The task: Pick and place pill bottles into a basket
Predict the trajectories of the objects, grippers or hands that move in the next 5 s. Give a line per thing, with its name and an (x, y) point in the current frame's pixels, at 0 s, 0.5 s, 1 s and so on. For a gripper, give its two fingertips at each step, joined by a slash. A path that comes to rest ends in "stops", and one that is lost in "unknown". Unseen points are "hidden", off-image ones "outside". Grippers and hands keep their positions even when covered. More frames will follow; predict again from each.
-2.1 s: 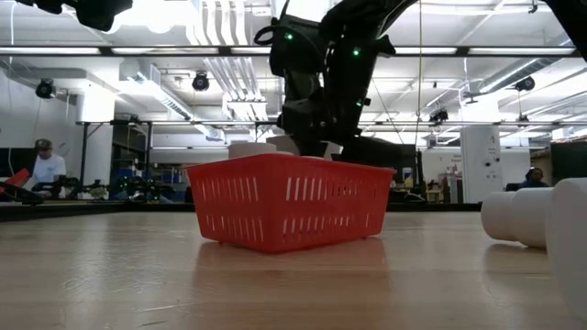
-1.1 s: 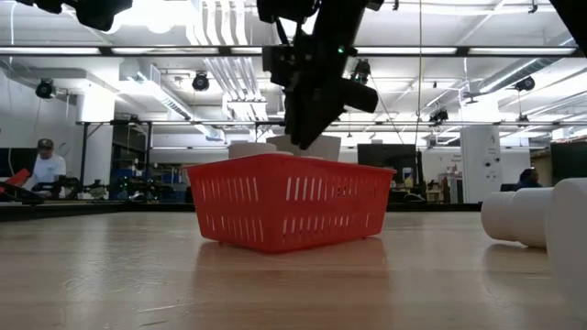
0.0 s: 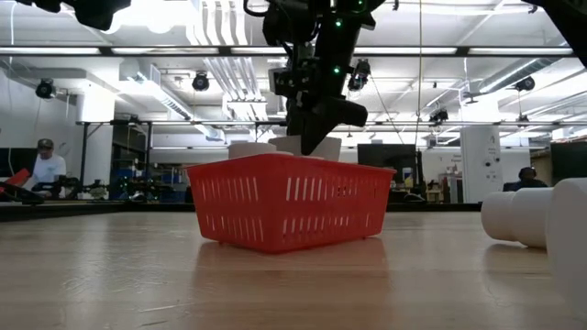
robot's right gripper: (304, 153)/(304, 153) (308, 156)/(308, 156) (311, 157)/(311, 157) (307, 157)/(306, 157) (296, 151)/(295, 151) (306, 154)/(289, 147) (328, 173)/(294, 162) (330, 193)/(300, 182) (329, 205)/(300, 193) (325, 226)/(299, 216) (322, 222)/(306, 215)

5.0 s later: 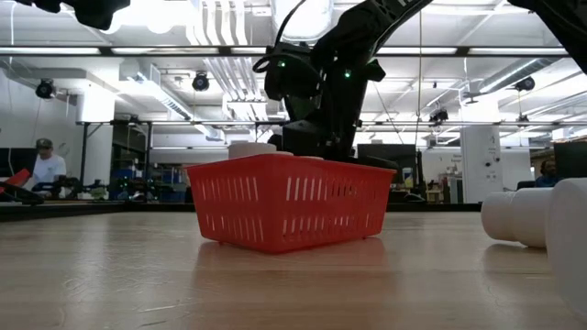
white pill bottle: hidden (295, 162) (273, 117) (265, 97) (270, 98) (266, 86) (250, 49) (246, 40) (245, 38) (241, 31) (241, 31)
robot's left gripper: (135, 11)/outside (143, 12)/(111, 3) (169, 20)/(143, 25) (204, 71)/(182, 93) (210, 18)/(191, 48) (217, 19)/(196, 54) (224, 24)/(204, 63) outside/(210, 34) outside/(214, 29) outside/(217, 34) outside/(223, 34)
robot's right gripper: (322, 222)/(306, 215) (299, 186)/(286, 179) (277, 130)/(269, 126) (266, 107)/(260, 106) (277, 110)/(269, 110) (271, 101)/(263, 102) (250, 58)/(244, 62) (247, 48)/(241, 53) (246, 46)/(239, 51) (243, 38)/(236, 44) (242, 37)/(235, 43)

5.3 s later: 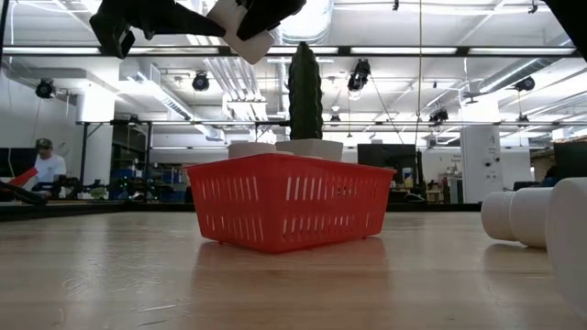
white pill bottle: (240, 30) (242, 32) (241, 31) (228, 25) (224, 14) (237, 7) (253, 1) (278, 9) (275, 30) (280, 43) (298, 60)
robot's left gripper: outside/(225, 28) (237, 1)/(228, 22) (237, 0)/(228, 21) (223, 4)/(214, 22) outside outside outside outside (290, 2)/outside (288, 20)/(262, 9) (317, 42)/(299, 35)
robot's right gripper: (241, 36)/(234, 42) (241, 37)/(234, 43) (237, 32)/(228, 44) (250, 24)/(244, 46) (316, 17)/(306, 32) outside outside outside stops

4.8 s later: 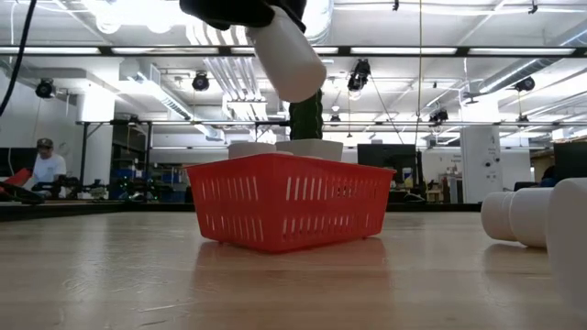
white pill bottle: (284, 51) (324, 78) (319, 101) (326, 105) (327, 113) (327, 117) (329, 115) (340, 32) (335, 7) (337, 8) (335, 28)
robot's left gripper: (299, 32)/(277, 24) (330, 59)/(312, 53) (327, 85)/(307, 79) (336, 79)/(318, 75) (336, 88)/(318, 85) (336, 94)/(319, 92) (337, 93)/(320, 91) (350, 13)/(335, 5) outside outside (338, 9)/(323, 0)
robot's right gripper: outside outside outside/(358, 2) (357, 2)/(360, 4) (357, 2)/(360, 3) (357, 2)/(360, 3) (357, 3)/(360, 4) (357, 6)/(360, 7) outside outside outside

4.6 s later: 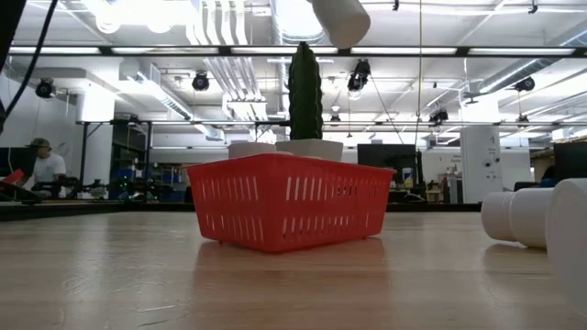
white pill bottle: (338, 9) (335, 33) (355, 90) (345, 107) (341, 130) (342, 163) (344, 185) (347, 191) stops
robot's left gripper: outside (340, 18)/(325, 10) (362, 68)/(349, 64) (357, 80)/(340, 78) (354, 110)/(336, 108) (359, 132)/(341, 132) (361, 152)/(339, 153) (372, 142)/(341, 144) (366, 25)/(332, 8) outside outside
robot's right gripper: outside outside outside outside outside outside outside outside outside outside outside/(455, 20)

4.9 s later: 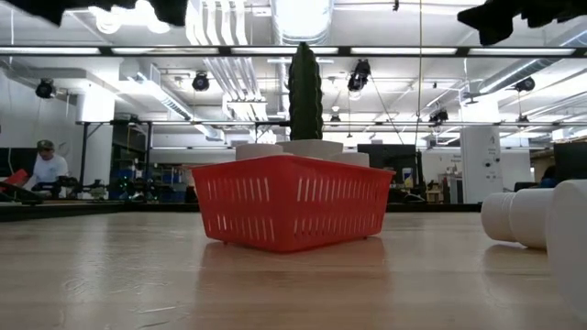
robot's left gripper: outside (159, 34)/(122, 21) (145, 63)/(105, 55) (140, 75)/(99, 67) (143, 78)/(105, 71) (145, 79)/(109, 72) (145, 80)/(109, 71) (146, 82)/(110, 73) (146, 83)/(110, 75) (145, 89)/(109, 81) (145, 88)/(109, 80)
robot's right gripper: outside/(457, 15) (480, 17)/(445, 41) (480, 36)/(446, 62) (483, 31)/(447, 61) (462, 21)/(432, 57) (463, 5)/(432, 45) outside/(418, 37) (421, 13)/(406, 55) (456, 27)/(453, 80) (511, 84)/(523, 115) (526, 112)/(533, 131)

